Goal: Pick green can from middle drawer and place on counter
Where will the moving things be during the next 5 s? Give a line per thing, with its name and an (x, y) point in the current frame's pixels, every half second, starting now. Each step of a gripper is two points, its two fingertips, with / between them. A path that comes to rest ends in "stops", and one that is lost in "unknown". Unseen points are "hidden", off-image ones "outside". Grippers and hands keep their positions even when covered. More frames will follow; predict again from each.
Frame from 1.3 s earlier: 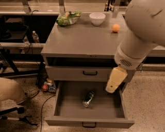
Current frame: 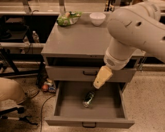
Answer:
robot gripper: (96, 88)/(119, 58) (90, 86)/(119, 66) (87, 85)/(120, 74) (87, 87)/(120, 80) (86, 88)/(118, 82) (84, 87)/(115, 84) (78, 88)/(108, 88) (75, 89)/(103, 93) (75, 92)/(102, 98) (75, 94)/(101, 101) (76, 93)/(101, 101)

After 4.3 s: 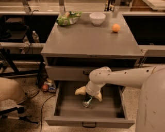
robot gripper: (75, 94)/(101, 101) (76, 94)/(101, 101) (77, 92)/(101, 101) (78, 92)/(101, 101) (79, 92)/(101, 101) (80, 92)/(101, 102) (80, 93)/(101, 104) (80, 94)/(101, 105) (82, 96)/(98, 104) (84, 98)/(96, 104) (85, 98)/(95, 103)

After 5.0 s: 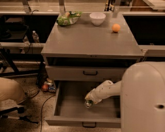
green can: (90, 100) (94, 101) (98, 101) (100, 100) (103, 98) (106, 94) (106, 87) (107, 85) (109, 81) (109, 73) (110, 67)
robot gripper: (85, 98)/(95, 103) (89, 100)/(99, 105) (93, 100)/(104, 104) (94, 99)/(105, 104) (97, 97)/(108, 103) (100, 92)/(111, 99) (101, 85)/(111, 93) (101, 83)/(111, 92) (103, 78)/(113, 87) (103, 70)/(113, 80) (104, 63)/(114, 73)

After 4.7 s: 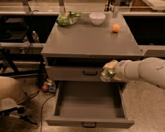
green can: (110, 71) (110, 65) (111, 58) (109, 51) (102, 44) (98, 40) (94, 38) (92, 39) (90, 39) (90, 40) (91, 39)
robot gripper: (103, 68)/(113, 78) (104, 60)/(114, 71) (105, 53)/(114, 64) (103, 46)/(112, 57) (95, 39)/(106, 49) (91, 35)/(102, 45) (87, 34)/(99, 43) (85, 35)/(97, 43) (84, 36)/(96, 43) (79, 35)/(100, 43) (76, 32)/(105, 44)

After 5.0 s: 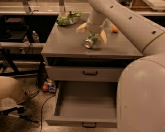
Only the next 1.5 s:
robot gripper: (76, 32)/(105, 44) (81, 28)/(110, 42) (88, 24)/(116, 41) (100, 21)/(125, 42)

